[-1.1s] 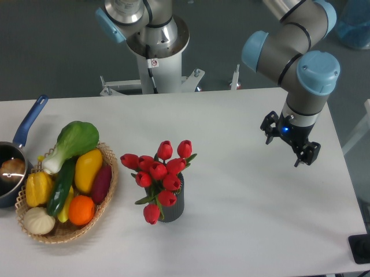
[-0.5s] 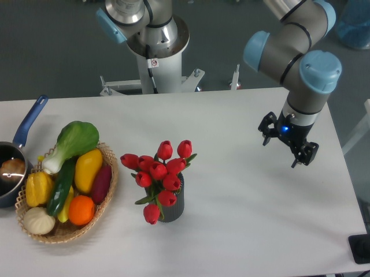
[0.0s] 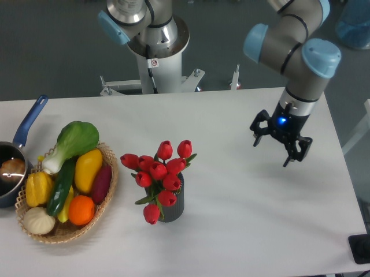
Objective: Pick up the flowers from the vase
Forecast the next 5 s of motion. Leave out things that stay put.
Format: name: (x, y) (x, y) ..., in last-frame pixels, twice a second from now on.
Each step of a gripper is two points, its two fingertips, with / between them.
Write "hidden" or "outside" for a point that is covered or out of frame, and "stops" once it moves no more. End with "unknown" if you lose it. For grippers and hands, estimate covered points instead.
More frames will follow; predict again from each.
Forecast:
red tulip bouquet: (161, 178) (161, 178) (161, 178) (161, 178) (161, 178) (160, 177) (159, 176) (157, 176) (165, 170) (163, 159) (161, 148)
gripper: (287, 163)/(259, 145) (245, 164)/(220, 143) (206, 168)/(181, 145) (192, 173)/(166, 147) (180, 181)/(155, 153) (166, 177)/(156, 166) (162, 172)/(162, 171) (165, 172)/(165, 171) (174, 168)/(174, 168) (173, 156)/(173, 156) (167, 143)/(167, 143)

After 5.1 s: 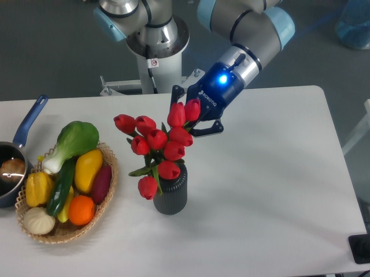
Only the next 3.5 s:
red tulip bouquet: (161, 147) (177, 135) (199, 120) (222, 115) (232, 130) (240, 144) (242, 149) (243, 149)
gripper: (168, 143)/(168, 143) (184, 132)/(184, 132) (203, 119)/(203, 119) (230, 113)/(230, 113) (244, 128)/(244, 128) (251, 136)/(251, 136) (250, 140)/(250, 140) (254, 133)/(252, 133)

